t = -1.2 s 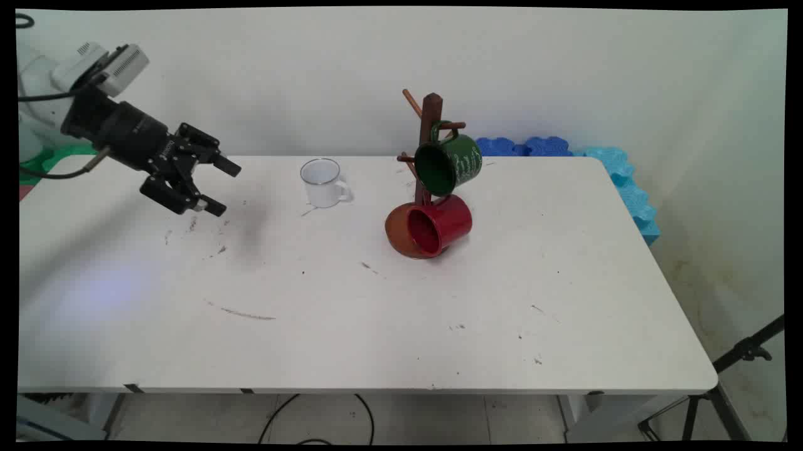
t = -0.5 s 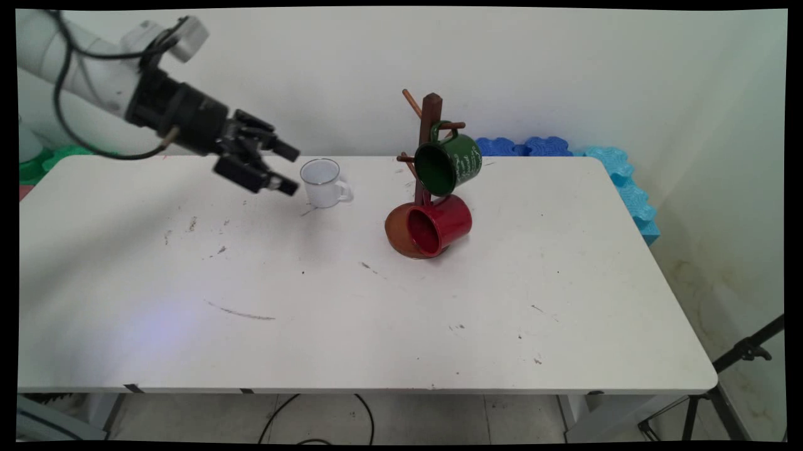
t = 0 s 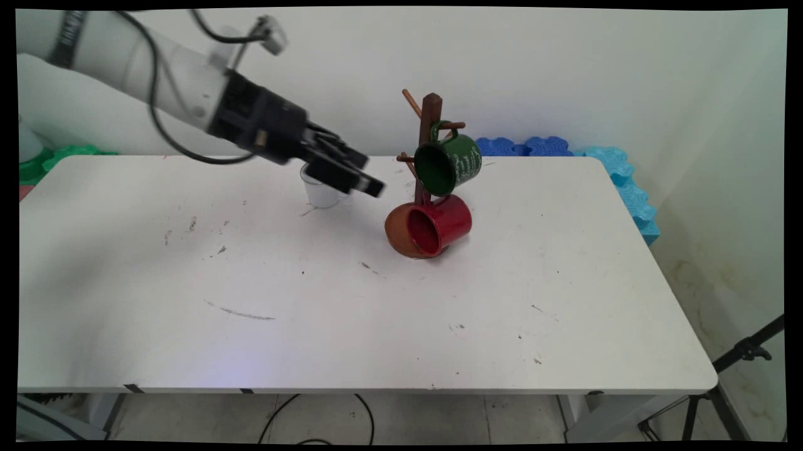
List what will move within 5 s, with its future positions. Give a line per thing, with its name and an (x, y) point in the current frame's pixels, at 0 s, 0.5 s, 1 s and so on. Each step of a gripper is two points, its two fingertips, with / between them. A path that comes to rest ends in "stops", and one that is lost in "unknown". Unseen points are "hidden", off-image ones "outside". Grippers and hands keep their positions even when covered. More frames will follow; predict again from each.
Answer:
green mug with white lettering: (448, 163) (448, 163) (448, 163) (448, 163) (449, 163) (452, 163) (459, 162) (466, 161) (468, 158) (449, 160) (422, 163)
black robot gripper: (380, 190)/(365, 162) (441, 195)/(415, 170) (474, 198)/(440, 171) (485, 195)/(448, 168) (487, 190)/(452, 167) (481, 186)/(458, 170) (478, 185)/(468, 175) (485, 181)/(475, 172) (487, 177)/(478, 168) (464, 180)/(458, 170) (432, 185)/(430, 175)

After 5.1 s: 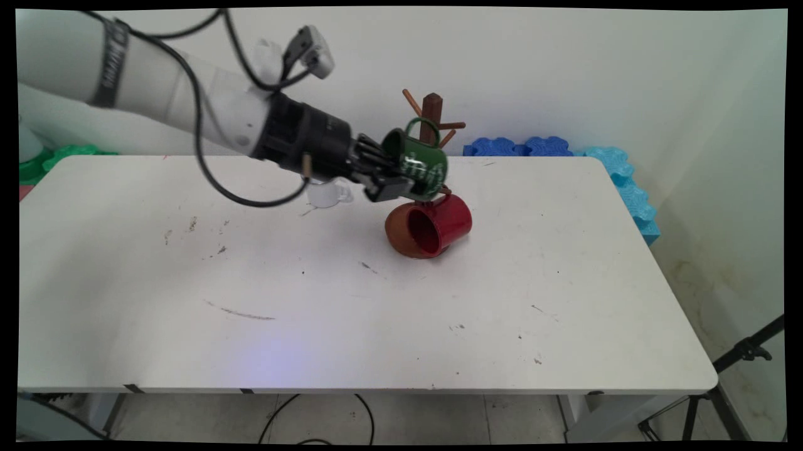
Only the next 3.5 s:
green mug with white lettering: (415, 164) (361, 171) (323, 183) (311, 196) (310, 210) (310, 220) (312, 225) (310, 228)
black robot gripper: (424, 187)/(423, 177) (359, 196)/(362, 187) (320, 208)/(324, 200) (306, 220)/(310, 212) (303, 231)/(307, 223) (303, 240)/(306, 232) (306, 246)/(311, 236) (307, 259)/(316, 231)

